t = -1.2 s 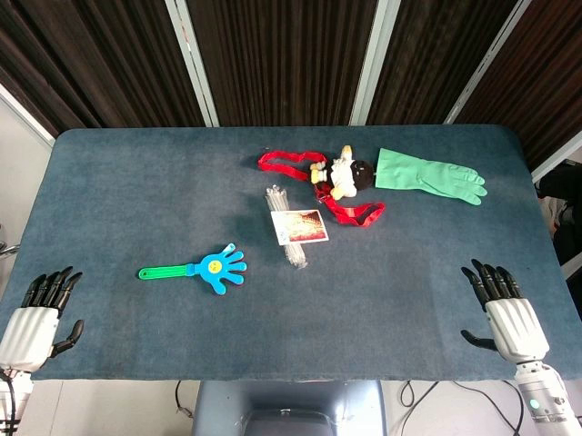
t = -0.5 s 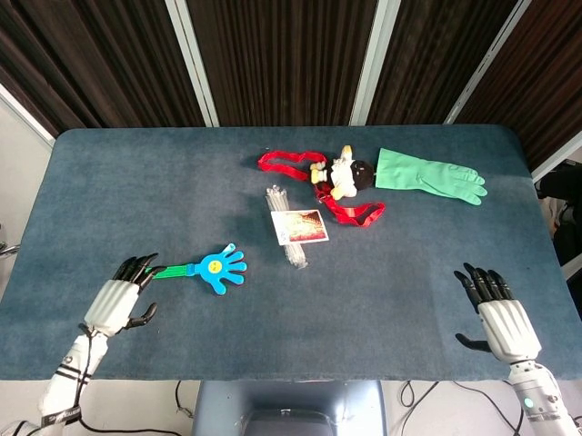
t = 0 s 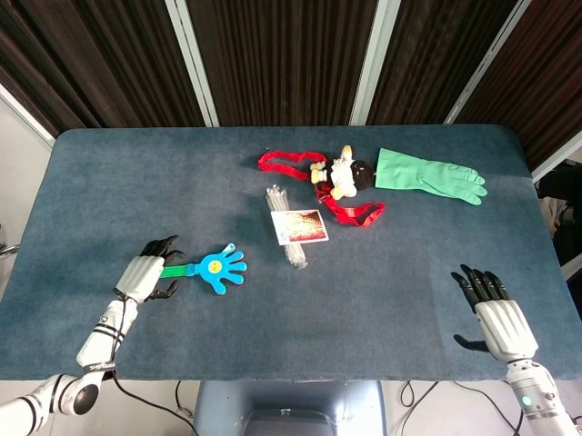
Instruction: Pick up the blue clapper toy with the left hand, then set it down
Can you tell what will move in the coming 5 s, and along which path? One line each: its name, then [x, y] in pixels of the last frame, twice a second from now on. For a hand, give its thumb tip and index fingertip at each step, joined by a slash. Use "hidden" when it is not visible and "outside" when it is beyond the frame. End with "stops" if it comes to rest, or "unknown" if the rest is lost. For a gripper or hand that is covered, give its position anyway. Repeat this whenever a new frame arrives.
blue hand-shaped clapper toy: [204, 270] [204, 270] [204, 270] [206, 270] [209, 265] [207, 255] [207, 248] [186, 230] [172, 222] [195, 242] [156, 210]
left robot hand: [176, 282]/[184, 254] [174, 282]/[181, 258] [183, 279]/[188, 263] [187, 277]/[192, 263] [190, 274]/[194, 261] [188, 269]/[192, 254] [189, 267]/[192, 250] [174, 253]/[173, 236] [161, 246]/[158, 228] [176, 258]/[180, 241] [149, 235]/[151, 219]

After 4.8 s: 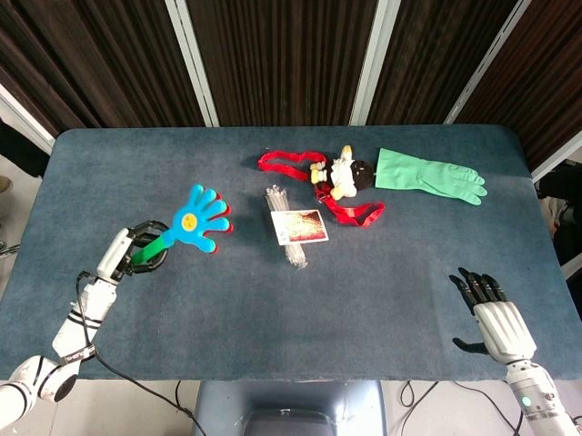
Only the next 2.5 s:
blue hand-shaped clapper toy: [185, 227] [111, 183] [199, 243] [201, 260] stops
left robot hand: [167, 245]/[169, 229] [123, 219]/[123, 203] [179, 258]/[183, 241] [181, 271]/[186, 254] [175, 274]/[184, 237] [128, 297]/[129, 254]

